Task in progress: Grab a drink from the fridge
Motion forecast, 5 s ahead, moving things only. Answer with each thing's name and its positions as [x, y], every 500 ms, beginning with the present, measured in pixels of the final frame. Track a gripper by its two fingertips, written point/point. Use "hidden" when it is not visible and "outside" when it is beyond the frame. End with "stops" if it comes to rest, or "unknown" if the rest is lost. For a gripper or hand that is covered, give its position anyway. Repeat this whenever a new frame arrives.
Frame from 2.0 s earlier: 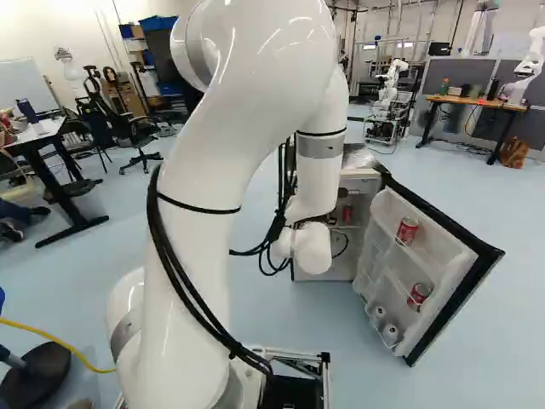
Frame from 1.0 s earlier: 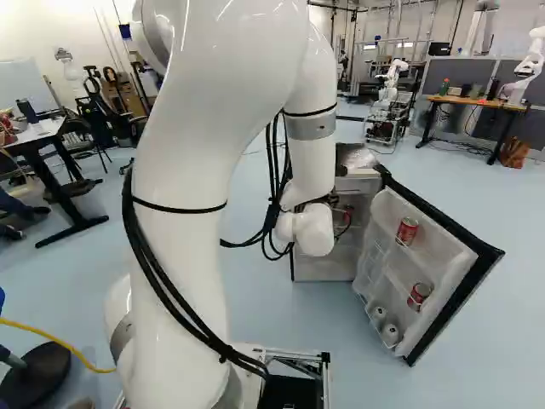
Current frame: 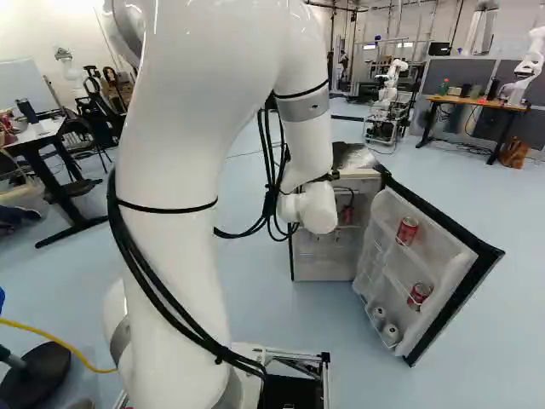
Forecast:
robot's right gripper: [315, 160]/[328, 158] [313, 150]/[325, 148] [312, 146]/[324, 144] [315, 145]/[326, 143] [318, 147]/[330, 146] [322, 150]/[333, 149] [322, 152]/[333, 152] [318, 152]/[333, 152] [310, 154]/[341, 153] [312, 150]/[346, 149] [324, 148]/[360, 148]

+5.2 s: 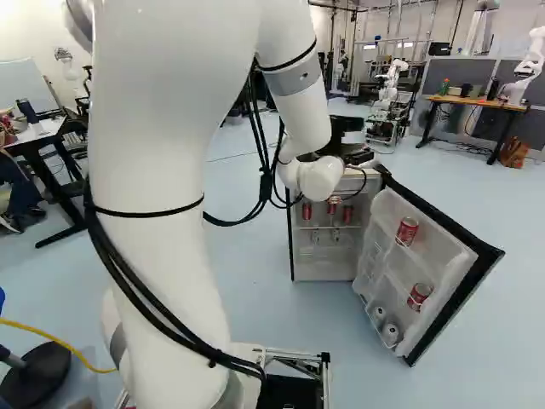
robot's right gripper: [330, 150]/[367, 149] [345, 158]/[384, 160] [365, 167]/[406, 173] [384, 173]/[427, 185] [399, 174]/[444, 188] [415, 171]/[463, 185] [427, 176]/[477, 192] [434, 187]/[482, 206] [439, 196]/[487, 218] [445, 203]/[492, 226] [451, 209]/[497, 231]

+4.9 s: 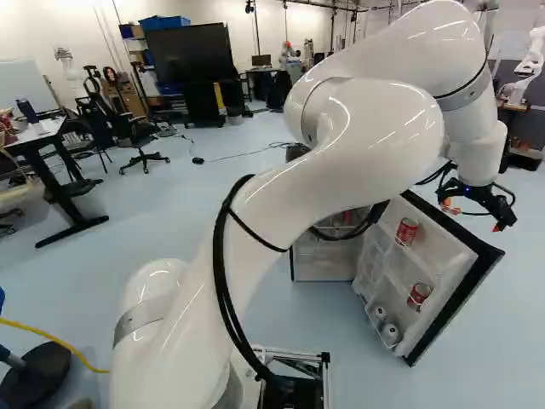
black mini fridge door: [418, 268] [418, 268] [418, 268] [418, 268] [415, 269] [407, 271] [399, 272] [385, 271] [371, 270] [356, 268] [348, 264]
robot's right gripper: [450, 208]/[496, 230] [449, 214]/[494, 236] [447, 216]/[491, 239] [445, 217]/[489, 241] [441, 219]/[485, 243] [437, 222]/[481, 246] [430, 224]/[474, 250] [420, 227]/[464, 253] [406, 230]/[449, 256] [391, 232]/[433, 258] [375, 233]/[415, 258]

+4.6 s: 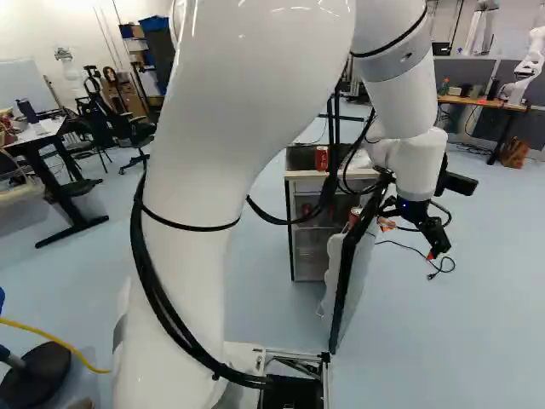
black mini fridge door: [353, 268] [347, 263] [342, 259] [341, 255] [340, 250] [339, 246] [337, 243] [336, 239] [336, 237] [335, 233] [335, 231]
robot's right gripper: [388, 232]/[429, 259] [372, 232]/[412, 258] [355, 232]/[394, 256] [340, 232]/[378, 254] [327, 229]/[364, 248] [315, 224]/[351, 240] [303, 218]/[339, 231] [297, 211]/[331, 221] [297, 205]/[331, 213] stops

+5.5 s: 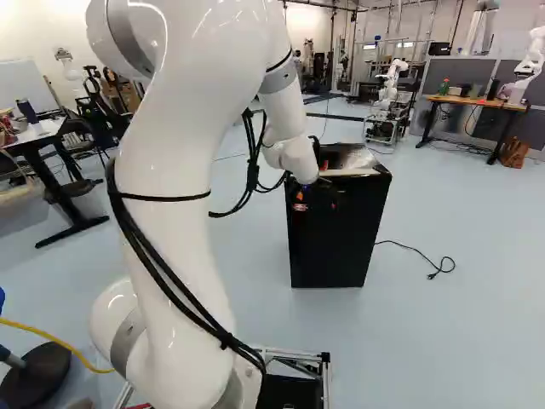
robot's right gripper: [304, 198]/[335, 205] [305, 196]/[336, 203] [305, 196]/[336, 203] [303, 199]/[335, 206] [302, 188]/[335, 195] [300, 168]/[332, 174] [305, 150]/[337, 155] [305, 153]/[336, 158] [306, 149]/[336, 153] [305, 153]/[335, 158] [316, 154]/[326, 155]

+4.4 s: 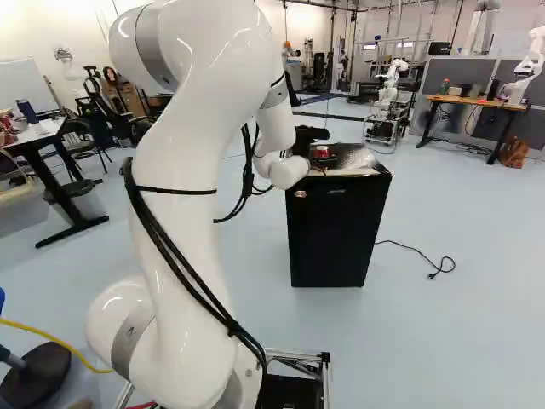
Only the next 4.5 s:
red soda can: [322, 158] [321, 154] [319, 150] [317, 147] [312, 148] [306, 148] [295, 153] [279, 165] [265, 180] [258, 188]
robot's right gripper: [305, 153]/[335, 157] [315, 154]/[327, 156] [317, 148]/[327, 149] [317, 140]/[327, 141] [315, 139]/[325, 141] [308, 142]/[318, 143] [294, 148]/[305, 149] [276, 160]/[288, 161] [262, 175]/[274, 176] [253, 186]/[265, 187]

